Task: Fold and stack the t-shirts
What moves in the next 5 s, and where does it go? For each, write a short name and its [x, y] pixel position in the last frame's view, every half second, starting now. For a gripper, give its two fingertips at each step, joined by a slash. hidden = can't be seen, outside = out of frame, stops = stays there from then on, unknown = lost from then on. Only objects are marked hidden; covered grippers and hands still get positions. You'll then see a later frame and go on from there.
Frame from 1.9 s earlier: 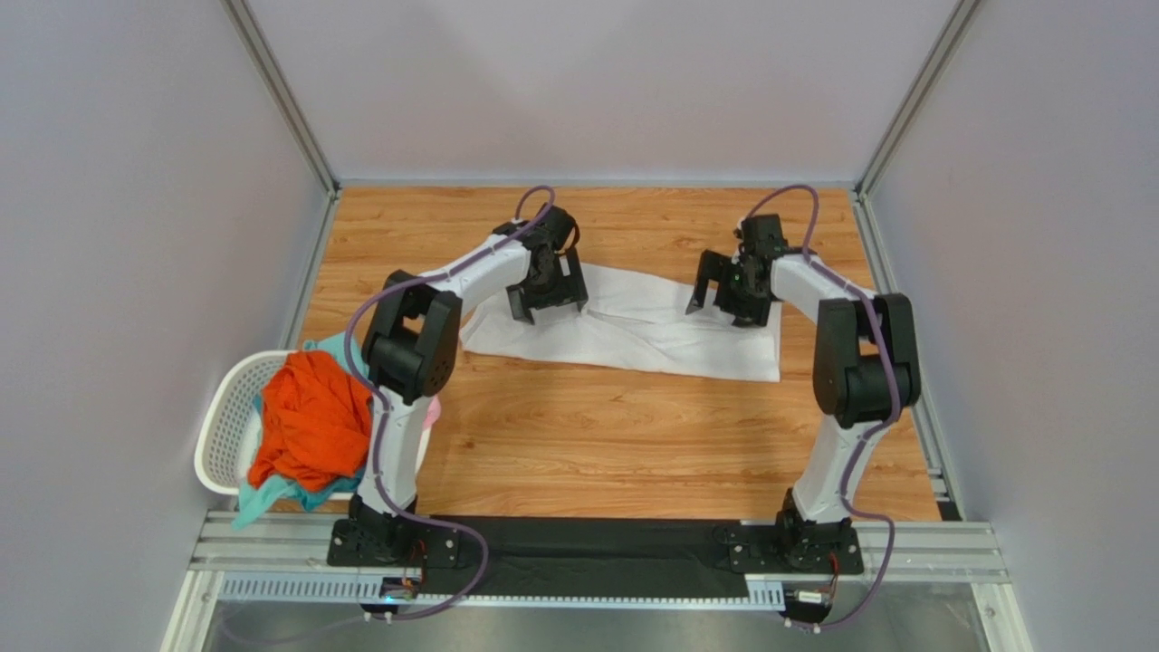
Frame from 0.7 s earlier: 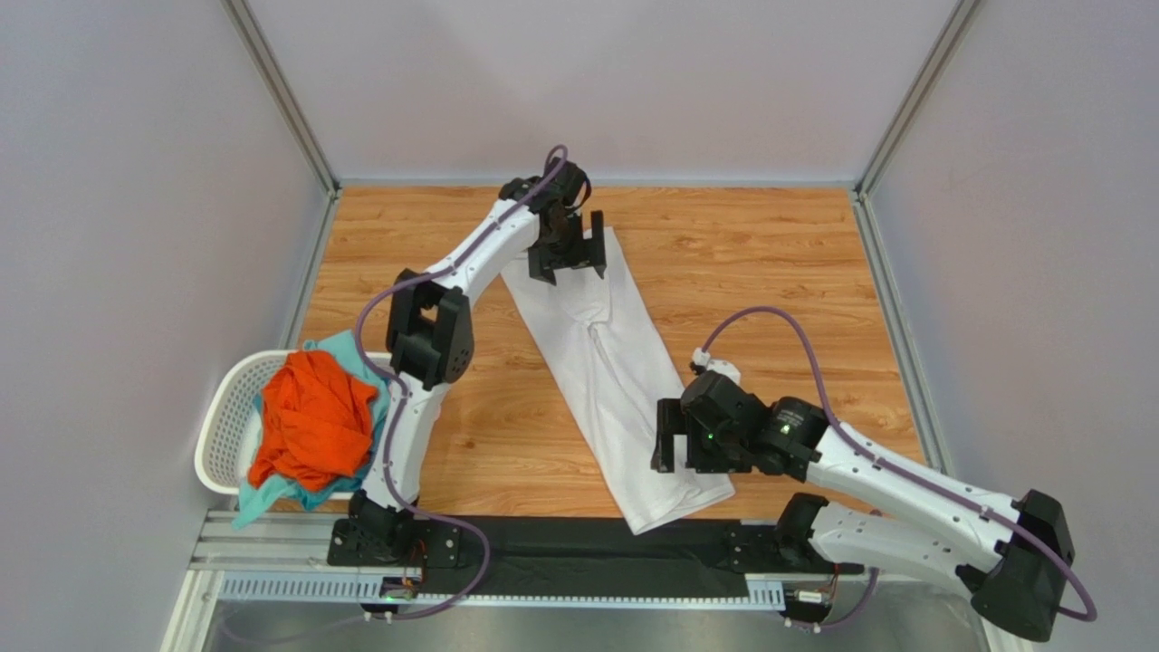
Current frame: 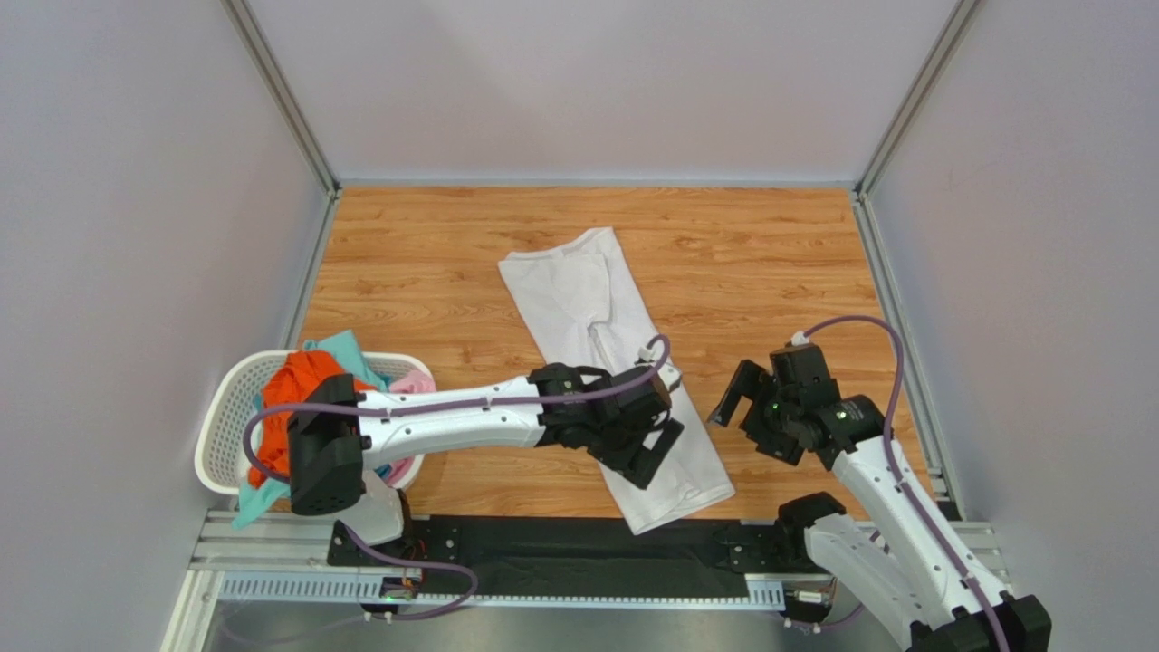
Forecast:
white t-shirt: [612, 377] [612, 377] [612, 377] [611, 378] [601, 379] [588, 379] [586, 380] [585, 380] [585, 380] [585, 377] [582, 346]
robot's left gripper: [607, 447]/[650, 476] [638, 494]/[672, 524] [639, 509]/[652, 520] [626, 511]/[626, 511] [607, 512]/[607, 512] [545, 506]/[555, 511] [528, 519]/[552, 531] [533, 525]/[542, 529] [545, 525]/[545, 525] [544, 522]/[544, 522] [545, 440]/[545, 440]
robot's right gripper: [710, 420]/[757, 446] [701, 435]/[746, 461] [700, 439]/[743, 465] [694, 453]/[735, 478] [689, 458]/[730, 481] [677, 462]/[721, 477] [646, 497]/[691, 500] [635, 515]/[677, 516] [642, 521]/[652, 521] [650, 509]/[650, 509] [640, 424]/[640, 424]

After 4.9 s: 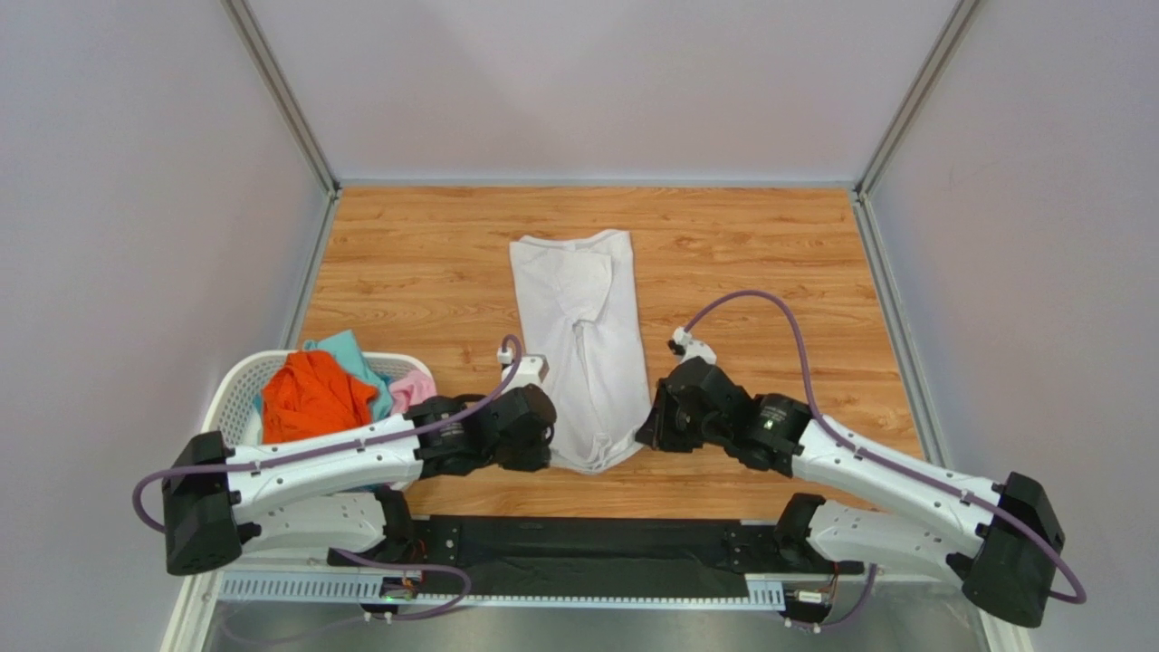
white t-shirt: [581, 350] [583, 330] [583, 324] [581, 321] [581, 321] [581, 321] [581, 321] [581, 321] [581, 321] [580, 327] [584, 370]
robot's left gripper: [548, 454]/[548, 454] [546, 371]/[546, 371] [536, 342]/[536, 342] [537, 337]/[537, 337] [517, 331]/[562, 325] [516, 402]/[562, 396] [518, 417]/[547, 411] [529, 415]/[541, 412] [541, 411]/[541, 411] [540, 418]/[540, 418] [527, 451]/[527, 451]
robot's right gripper: [639, 436]/[639, 436] [630, 359]/[630, 359] [626, 328]/[626, 328] [623, 323]/[624, 324] [604, 309]/[646, 320] [632, 374]/[675, 385] [639, 393]/[683, 405] [638, 400]/[680, 412] [636, 396]/[659, 401] [640, 407]/[641, 407] [645, 449]/[645, 449]

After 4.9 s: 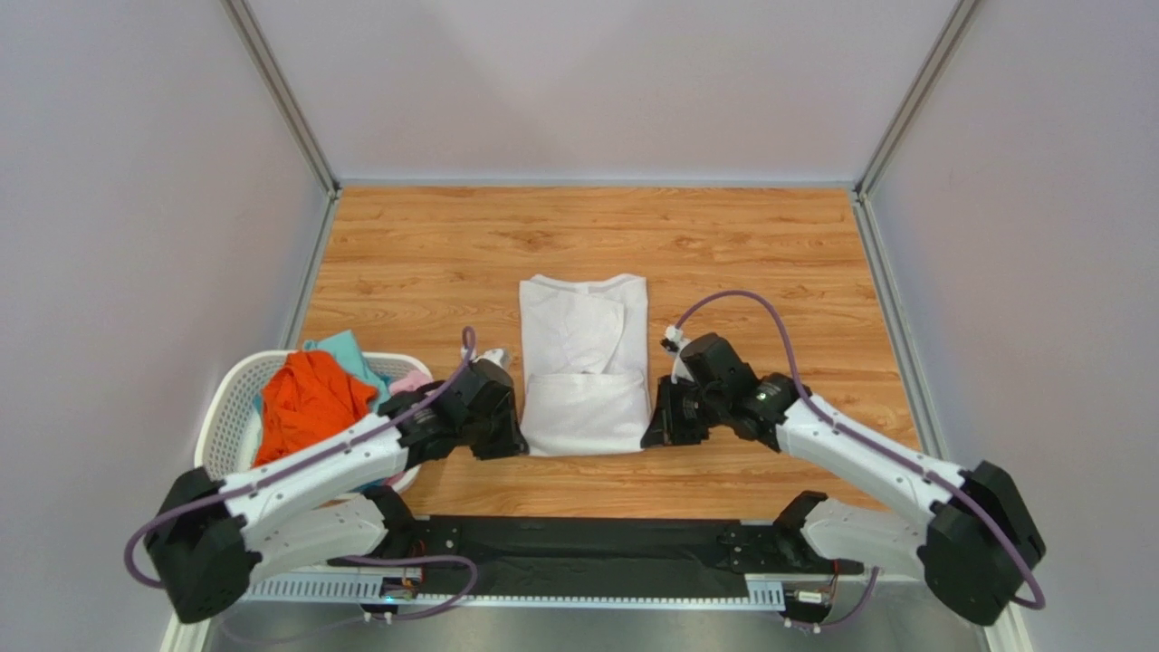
white t-shirt: [583, 366] [594, 402] [592, 399] [593, 396] [596, 390] stops
robot's left gripper: [527, 450]/[527, 450] [530, 445]/[530, 445] [520, 406]/[520, 406] [523, 373]/[523, 373] [537, 341]/[537, 341] [553, 328]/[553, 328] [554, 334]/[558, 334] [524, 310]/[571, 302] [545, 375]/[588, 372] [541, 408]/[583, 406] [537, 413]/[578, 410]
robot's right gripper: [643, 443]/[643, 443] [650, 467]/[650, 467] [651, 441]/[651, 441] [663, 409]/[663, 409] [666, 378]/[666, 378] [665, 360]/[665, 360] [659, 353]/[670, 358] [649, 320]/[688, 337] [628, 346]/[664, 361] [617, 351]/[654, 367] [616, 348]/[654, 362]

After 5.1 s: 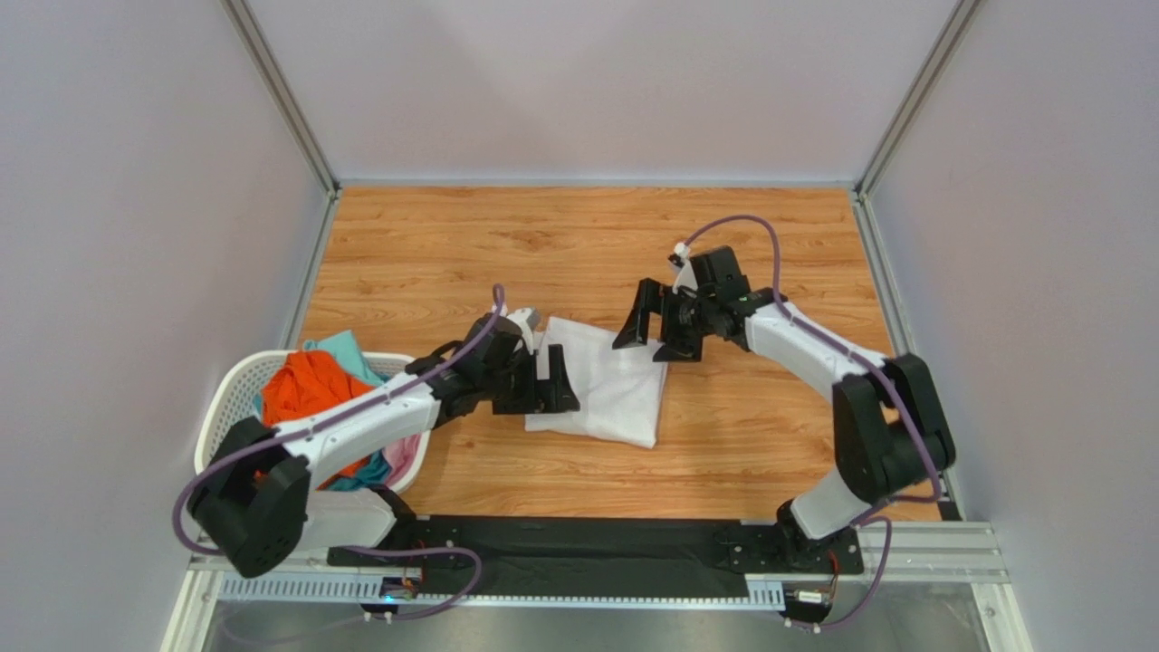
white t-shirt: [598, 384] [597, 384] [594, 386] [589, 388] [589, 388] [587, 386] [593, 365] [661, 302] [747, 257] [796, 243] [806, 243]
robot's left gripper: [537, 408]/[578, 406] [548, 406]/[587, 406] [543, 422]/[584, 421] [523, 422]/[565, 420] [437, 414]/[488, 400] [422, 427]/[473, 412] [421, 427]/[472, 412] [417, 426]/[469, 410] [408, 425]/[459, 408] [392, 425]/[442, 403] [391, 426]/[441, 404]
robot's right gripper: [614, 345]/[652, 358] [595, 410]/[629, 421] [601, 418]/[638, 433] [623, 416]/[667, 423] [645, 394]/[694, 397] [634, 394]/[667, 395] [637, 375]/[639, 375] [706, 299]/[707, 299] [800, 254]/[801, 254] [845, 247]/[847, 247] [848, 249]/[874, 246]

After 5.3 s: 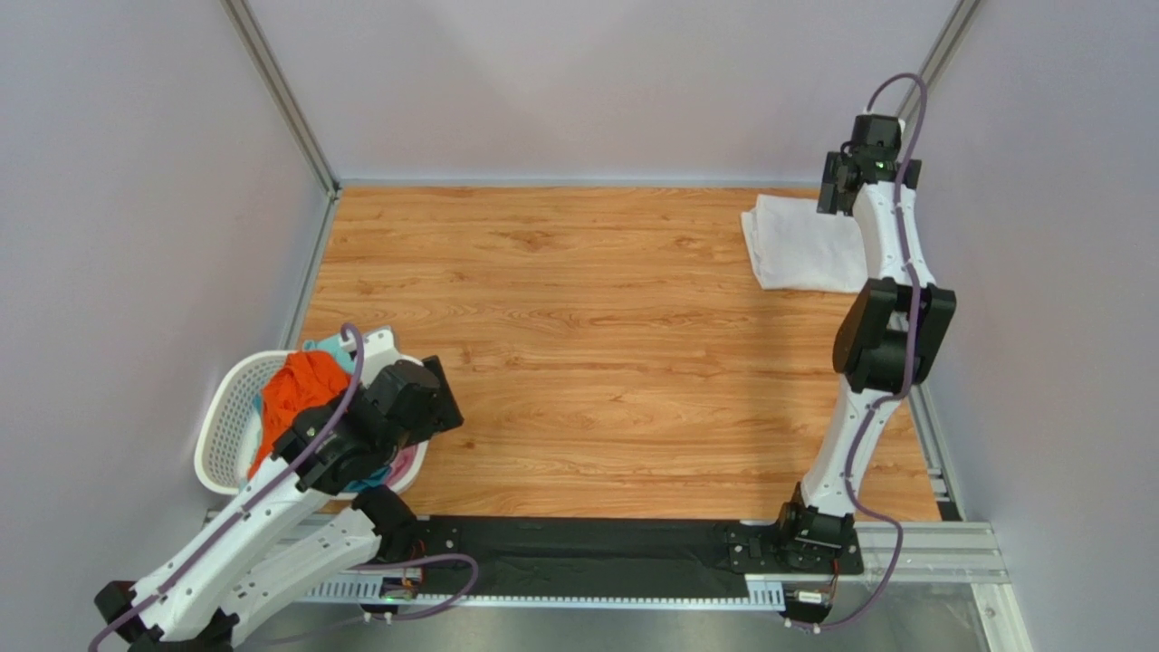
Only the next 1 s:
robot's left gripper: [402, 423]/[454, 404] [435, 386]/[485, 376] [450, 375]/[499, 375]
robot's right gripper: [841, 213]/[895, 219] [735, 309]/[788, 320] [732, 353]/[783, 366]

